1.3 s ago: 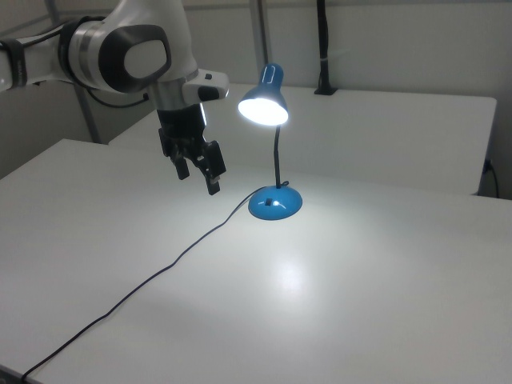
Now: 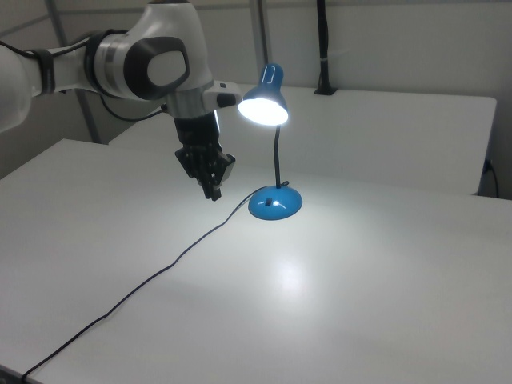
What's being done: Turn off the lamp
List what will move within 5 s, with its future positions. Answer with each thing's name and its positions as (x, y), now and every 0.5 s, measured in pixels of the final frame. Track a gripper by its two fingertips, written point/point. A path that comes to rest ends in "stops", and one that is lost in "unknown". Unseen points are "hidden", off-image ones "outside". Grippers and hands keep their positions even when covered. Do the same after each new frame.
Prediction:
gripper: (218, 199)/(211, 197) (246, 195)/(245, 195) (258, 193)/(258, 193) (261, 204)/(261, 204) (268, 209)/(268, 209) (271, 209)/(270, 209) (272, 205)/(271, 205) (270, 202)/(269, 202) (269, 204)/(269, 204) (269, 206)/(268, 206) (239, 203)/(235, 202)

